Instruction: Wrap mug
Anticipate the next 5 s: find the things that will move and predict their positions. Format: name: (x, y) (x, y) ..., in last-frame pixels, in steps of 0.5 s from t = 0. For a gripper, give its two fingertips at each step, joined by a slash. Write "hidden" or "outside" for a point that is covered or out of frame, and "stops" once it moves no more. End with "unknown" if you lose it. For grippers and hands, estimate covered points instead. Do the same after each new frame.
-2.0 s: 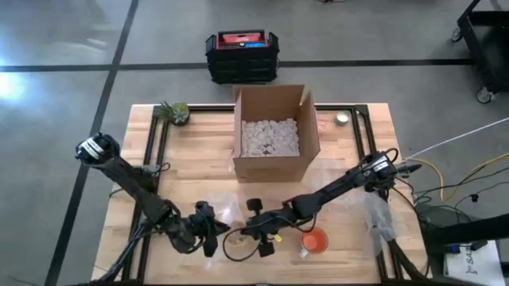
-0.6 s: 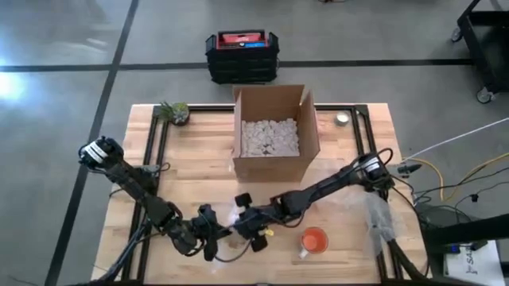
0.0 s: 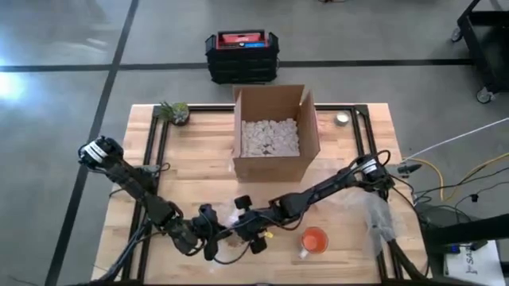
clear bubble wrap sheet: (227, 231) (227, 232) (227, 233) (227, 234) (226, 235) (226, 236) (228, 236) (231, 235) (234, 234) (237, 233) (239, 232)
left gripper: (232, 234)/(231, 232) (221, 226)/(220, 218) (225, 231)/(224, 223) (231, 236)/(230, 230) (234, 237)/(233, 231) (225, 235)/(224, 231) (224, 241)/(223, 237) (230, 252)/(227, 248) (235, 245)/(233, 241) (240, 237)/(239, 234) (243, 234)/(242, 231)

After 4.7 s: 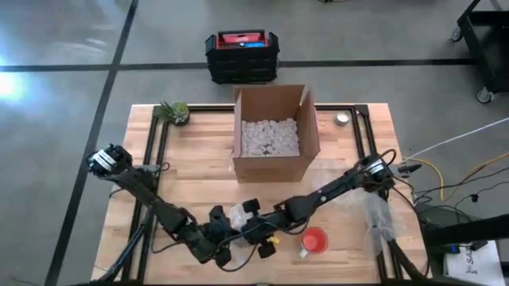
left gripper: (243, 234)/(241, 231) (244, 234)/(242, 231) (245, 233)/(243, 230) (241, 238)/(239, 235) (237, 244)/(234, 241) (236, 245)/(234, 241) (240, 240)/(238, 237) (243, 235)/(242, 232) (242, 235)/(240, 232) (227, 215)/(225, 213) (238, 227)/(236, 224)
right gripper: (240, 231)/(239, 227) (237, 232)/(236, 225) (234, 233)/(234, 223) (234, 235)/(233, 224) (234, 239)/(232, 227) (234, 240)/(232, 228) (234, 239)/(233, 227) (235, 238)/(233, 226) (232, 234)/(231, 230) stops

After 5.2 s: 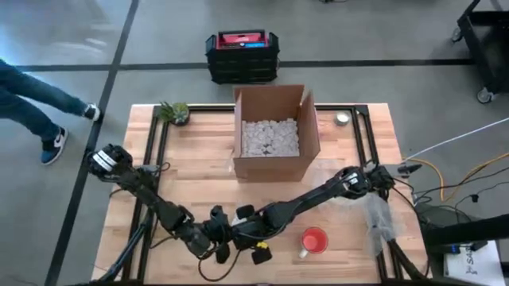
left gripper: (243, 231)/(241, 228) (243, 232)/(241, 229) (242, 232)/(241, 229) (242, 232)/(241, 229) (242, 233)/(240, 230) (232, 238)/(231, 234) (224, 242)/(222, 239) (221, 241)/(219, 238) (230, 236)/(228, 233) (238, 231)/(237, 227) (240, 230)/(239, 226)

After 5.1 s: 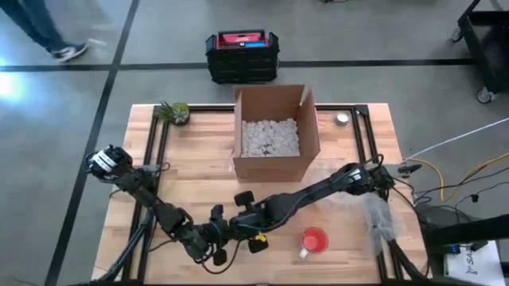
right gripper: (228, 230)/(228, 220) (230, 232)/(230, 223) (231, 233)/(230, 228) (231, 235)/(230, 230) (231, 235)/(230, 230) (235, 240)/(234, 235) (235, 238)/(234, 232) (231, 231)/(231, 223) (231, 233)/(230, 225) (239, 239)/(239, 231) (245, 251)/(244, 242)

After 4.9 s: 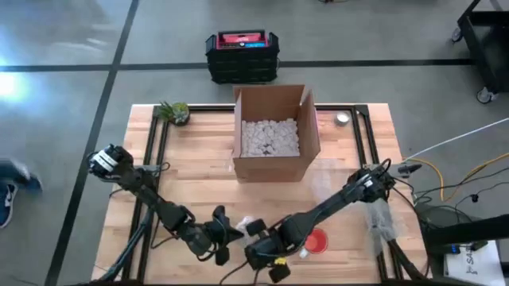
right gripper: (247, 252)/(245, 244) (239, 245)/(239, 237) (239, 242)/(238, 235) (239, 240)/(238, 233) (238, 240)/(237, 233) (237, 238)/(236, 230) (241, 238)/(240, 229) (245, 238)/(243, 227) (244, 241)/(242, 230) (242, 244)/(240, 234) (250, 242)/(247, 232)

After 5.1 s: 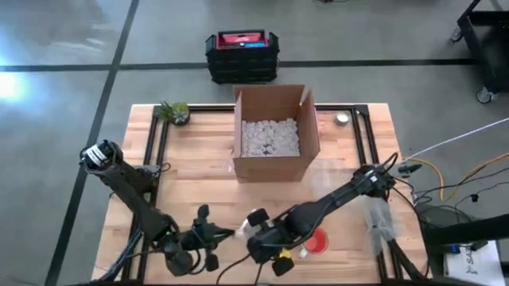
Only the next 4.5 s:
tan mug: (251, 232) (263, 178) (283, 100) hidden hidden hidden (268, 133) stops
clear bubble wrap sheet: (251, 230) (263, 177) (283, 103) (275, 122) (270, 133) stops
left gripper: (235, 233)/(235, 230) (234, 233)/(233, 231) (236, 232)/(236, 230) (237, 233)/(236, 230) (237, 233)/(236, 231) (237, 233)/(236, 231) (237, 234)/(236, 231) (239, 232)/(238, 230) (247, 226)/(245, 224) (251, 224)/(249, 222)
right gripper: (251, 241)/(249, 231) (272, 191)/(269, 179) (287, 116)/(288, 103) (274, 129)/(274, 116) (266, 137)/(266, 123) (266, 137)/(266, 122) (266, 138)/(266, 120) (281, 129)/(281, 112) (317, 182)/(316, 166) (334, 214)/(331, 200)

